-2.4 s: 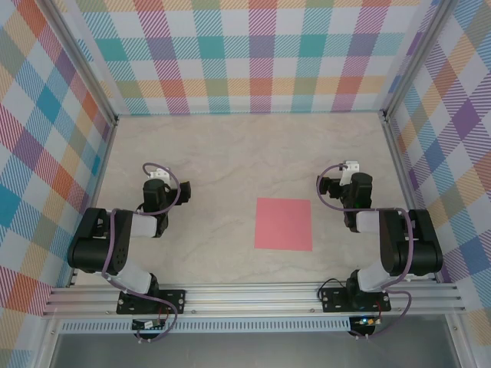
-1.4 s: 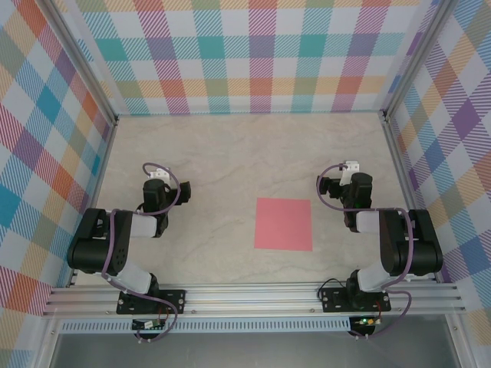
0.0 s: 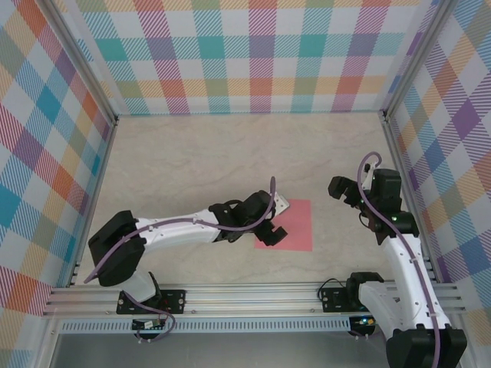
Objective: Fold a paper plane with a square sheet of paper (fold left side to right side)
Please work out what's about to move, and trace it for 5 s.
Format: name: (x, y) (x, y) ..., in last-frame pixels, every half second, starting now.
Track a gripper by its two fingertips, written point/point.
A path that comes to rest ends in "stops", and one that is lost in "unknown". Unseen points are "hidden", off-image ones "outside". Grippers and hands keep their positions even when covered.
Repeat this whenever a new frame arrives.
pink paper sheet: (283, 224) (283, 224) (283, 224) (272, 217) (261, 212) (254, 209) (254, 209) (254, 209) (253, 208) (251, 208) (258, 192)
robot's left gripper: (264, 207)/(281, 230) (281, 209)/(296, 232) (276, 213)/(291, 234) (265, 205)/(282, 224) (243, 201)/(262, 218) (226, 202)/(249, 209) (231, 218)/(251, 216) (231, 221)/(251, 219) (231, 221)/(252, 218) (222, 214)/(242, 209) (208, 196)/(222, 187)
robot's right gripper: (335, 182)/(361, 191) (337, 184)/(362, 194) (337, 183)/(362, 194) (337, 183)/(362, 194) (326, 187)/(350, 198) (282, 182)/(305, 185) (262, 186)/(285, 186) (258, 193)/(280, 192) (252, 201)/(272, 200) (256, 208)/(262, 208) (259, 189)/(262, 190)

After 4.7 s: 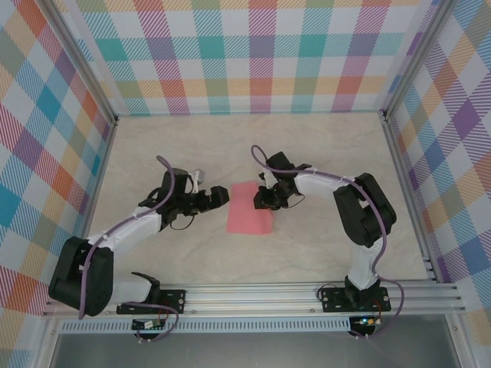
pink paper sheet: (250, 208) (258, 182) (257, 166) (254, 173) (252, 191) (250, 206) (250, 203) (256, 202) stops
robot's left gripper: (210, 204)/(228, 197) (212, 189)/(224, 182) (222, 166)/(229, 166) (233, 168)/(236, 170) (232, 178)/(232, 178) (230, 209)/(230, 209) (230, 204)/(233, 203) (247, 198)/(256, 195) (251, 202)/(259, 199) stops
robot's right gripper: (256, 207)/(260, 208) (263, 176)/(265, 177) (263, 166)/(263, 165) (260, 167)/(260, 166) (266, 169)/(278, 169) (273, 190)/(283, 191) (267, 206)/(271, 207) (267, 207)/(272, 208) (270, 191)/(279, 195) (258, 189)/(264, 193) (260, 193)/(260, 194)

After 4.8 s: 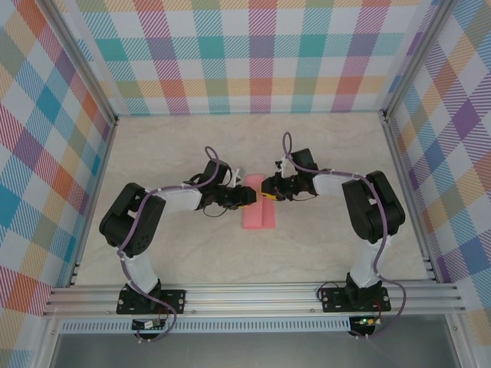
robot's right gripper: (258, 192)/(262, 194) (265, 194)/(265, 194) (269, 197)/(270, 197) (270, 197)/(272, 198) (274, 192)/(284, 194) (283, 196)/(294, 198) (282, 196)/(293, 199) (278, 199)/(283, 201) (275, 202)/(277, 203) (270, 200)/(272, 201) (270, 201)/(273, 202)

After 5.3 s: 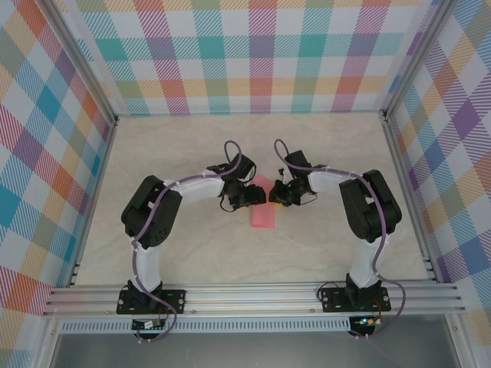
robot's left gripper: (249, 205)/(262, 202) (262, 193)/(266, 192) (260, 204)/(264, 203) (252, 207)/(256, 206) (250, 201)/(253, 200) (257, 205)/(260, 204) (257, 206)/(260, 205) (257, 206)/(260, 205) (256, 210)/(259, 210) (253, 223)/(256, 223) (253, 235)/(255, 235)
robot's right gripper: (270, 202)/(272, 203) (270, 202)/(272, 203) (270, 202)/(273, 203) (270, 202)/(273, 203) (270, 202)/(273, 203) (270, 202)/(272, 203) (267, 193)/(269, 193) (259, 188)/(261, 189) stops

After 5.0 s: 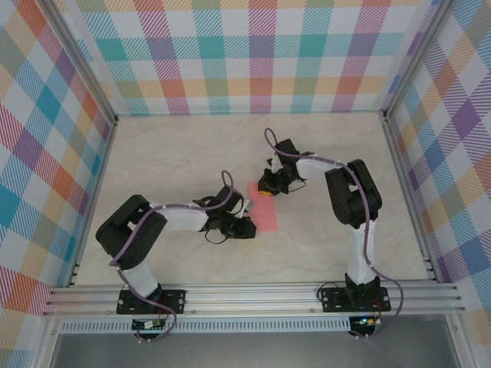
robot's left gripper: (253, 235)/(255, 236) (259, 209)/(262, 208) (258, 216)/(261, 215) (259, 216)/(262, 215) (259, 216)/(262, 215) (261, 207)/(265, 207) (258, 205)/(261, 204) (251, 190)/(254, 189) (249, 184)/(252, 183) (238, 173)/(243, 171) (239, 192)/(246, 190)
robot's right gripper: (259, 191)/(261, 192) (259, 191)/(261, 192) (259, 189)/(261, 190) (270, 187)/(273, 188) (268, 224)/(270, 224) (269, 224)/(271, 224) (270, 224)/(272, 224) (270, 224)/(272, 224) (270, 224)/(272, 224) (268, 223)/(271, 224) (271, 202)/(283, 205)

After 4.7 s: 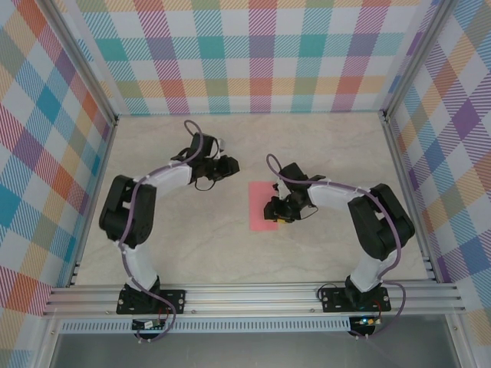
robot's left gripper: (234, 172)/(239, 170) (234, 202)/(243, 201) (253, 207)/(260, 205) (253, 209)/(259, 208) (252, 210)/(258, 208) (252, 210)/(258, 208) (252, 210)/(258, 208) (250, 207)/(258, 205) (246, 208)/(259, 212) (264, 220)/(278, 231) (267, 220)/(280, 232)
robot's right gripper: (266, 218)/(274, 220) (269, 194)/(281, 198) (268, 191)/(280, 195) (269, 193)/(282, 197) (268, 194)/(280, 199) (266, 189)/(278, 193) (265, 186)/(274, 189) (265, 190)/(273, 193) (266, 191)/(269, 192) stops

